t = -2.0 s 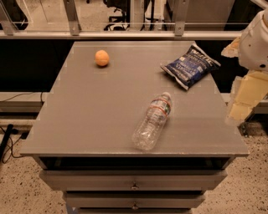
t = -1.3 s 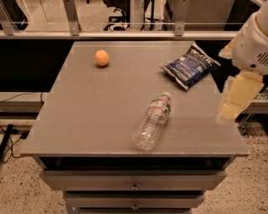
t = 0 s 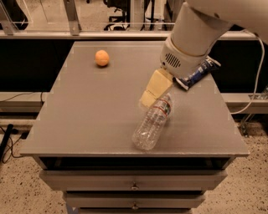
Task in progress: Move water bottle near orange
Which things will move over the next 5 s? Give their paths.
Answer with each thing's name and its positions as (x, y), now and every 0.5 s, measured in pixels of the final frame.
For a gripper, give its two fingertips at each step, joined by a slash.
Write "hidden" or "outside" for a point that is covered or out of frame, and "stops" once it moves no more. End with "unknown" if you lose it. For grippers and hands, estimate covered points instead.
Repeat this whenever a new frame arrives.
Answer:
clear plastic water bottle: (153, 122) (153, 122) (153, 122) (154, 121) (157, 118) (161, 116) (163, 115) (159, 108) (149, 87) (133, 56) (122, 39)
robot gripper with yellow fingers: (143, 107)/(184, 68) (133, 108)/(189, 84) (125, 109)/(189, 99) (125, 109)/(186, 107) (136, 108)/(182, 105) (146, 106)/(178, 104) (151, 105)/(176, 103) (148, 99)/(173, 97) (137, 78)/(163, 76) (123, 47)/(147, 48) (113, 31)/(136, 33)

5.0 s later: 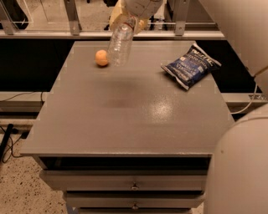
clear plastic water bottle: (122, 39) (113, 41) (110, 45) (109, 48) (112, 51) (115, 54) (117, 56) (117, 58) (119, 59) stops
robot gripper with yellow fingers: (113, 31)/(136, 33) (106, 31)/(128, 35) (104, 34)/(124, 39) (104, 38)/(124, 44) (107, 41)/(127, 46) (110, 44)/(130, 49) (113, 46)/(132, 51) (111, 47)/(134, 54) (107, 43)/(142, 55) (106, 38)/(150, 54) (115, 35)/(158, 55)

